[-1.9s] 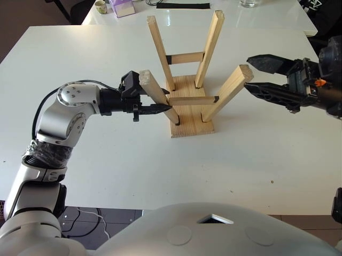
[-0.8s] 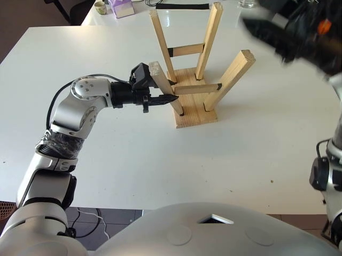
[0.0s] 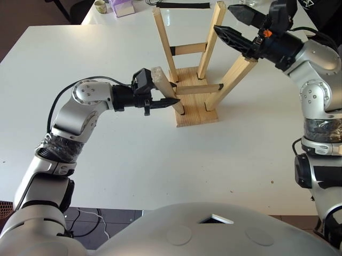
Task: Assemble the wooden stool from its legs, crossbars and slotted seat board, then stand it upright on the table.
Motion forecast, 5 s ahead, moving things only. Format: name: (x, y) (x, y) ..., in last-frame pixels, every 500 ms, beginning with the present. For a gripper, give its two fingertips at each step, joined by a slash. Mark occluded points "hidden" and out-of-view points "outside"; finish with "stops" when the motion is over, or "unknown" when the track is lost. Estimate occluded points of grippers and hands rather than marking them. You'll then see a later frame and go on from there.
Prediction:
wooden stool: (200, 73) (201, 88) (201, 89) (201, 86) (203, 86) (208, 90) (211, 89) (211, 86) (210, 85) (210, 83) (207, 80)
left gripper: (177, 86)/(180, 100) (177, 102)/(180, 118) (177, 101)/(179, 116) (177, 98)/(179, 112) (179, 97)/(181, 112) (183, 101)/(185, 116) (186, 100)/(188, 115) (186, 98)/(188, 113) (186, 97)/(189, 112) (186, 96)/(189, 110) (185, 93)/(188, 107)
right gripper: (228, 7)/(214, 26) (234, 7)/(223, 27) (199, 51)/(193, 73) (182, 67)/(181, 88) (177, 76)/(178, 96) (181, 83)/(182, 103) (191, 42)/(187, 66) (214, 5)/(207, 16) (213, 30)/(205, 33) (197, 77)/(193, 78) (291, 17)/(280, 21)

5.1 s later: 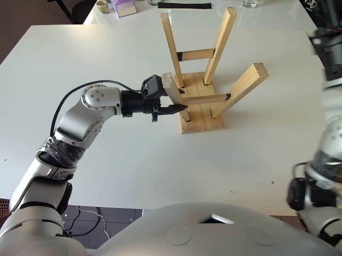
wooden stool: (207, 79) (199, 75) (194, 73) (196, 74) (191, 80) (184, 88) (177, 96) (176, 98) (178, 98) (185, 95) (186, 98)
left gripper: (185, 92)/(188, 107) (179, 88)/(184, 102) (178, 86)/(183, 100) (181, 87)/(187, 100) (168, 102)/(176, 116) (153, 122)/(161, 136) (137, 141)/(147, 156) (137, 135)/(146, 149) (142, 128)/(149, 141) (143, 133)/(152, 147) (136, 132)/(147, 147)
right gripper: (315, 0)/(302, 4) (269, 52)/(254, 60) (244, 54)/(232, 59) (246, 53)/(234, 58) (247, 71)/(236, 78) (248, 94)/(238, 102) (249, 118)/(241, 126) (232, 133)/(225, 141) (217, 142)/(211, 150) (228, 135)/(222, 144) (238, 137)/(231, 148)

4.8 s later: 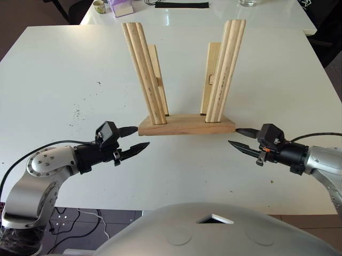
wooden stool: (185, 90) (187, 110) (188, 119) (189, 121) (191, 119) (194, 111) (196, 103) (199, 91) (191, 76) (200, 130) (199, 113)
left gripper: (138, 129)/(150, 142) (132, 136)/(143, 153) (132, 146)/(140, 164) (137, 149)/(144, 166) (144, 139)/(155, 156) (145, 135)/(154, 149) (147, 132)/(153, 143) (144, 122)/(148, 132) (82, 138)/(85, 160) (115, 151)/(119, 145) (142, 111)/(145, 107)
right gripper: (235, 130)/(228, 140) (241, 146)/(237, 160) (243, 150)/(238, 166) (239, 149)/(232, 166) (231, 146)/(221, 162) (234, 140)/(227, 154) (238, 134)/(232, 145) (249, 119)/(246, 129) (327, 100)/(327, 109) (295, 127)/(293, 133) (254, 115)/(252, 113)

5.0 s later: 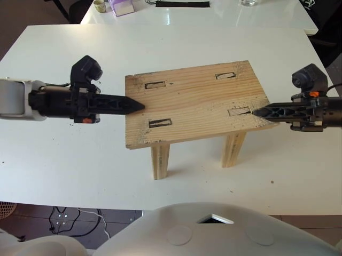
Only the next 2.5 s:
wooden stool: (199, 113) (195, 95) (197, 92) (197, 91) (190, 85) (184, 80)
left gripper: (142, 111)/(145, 107) (142, 65)/(146, 54) (112, 70)/(131, 68) (133, 122)/(150, 135) (145, 138)/(159, 154) (135, 119)/(152, 132)
right gripper: (254, 115)/(252, 113) (240, 58)/(236, 47) (280, 66)/(265, 60) (269, 95)/(251, 103) (261, 106)/(240, 119) (270, 99)/(247, 111)

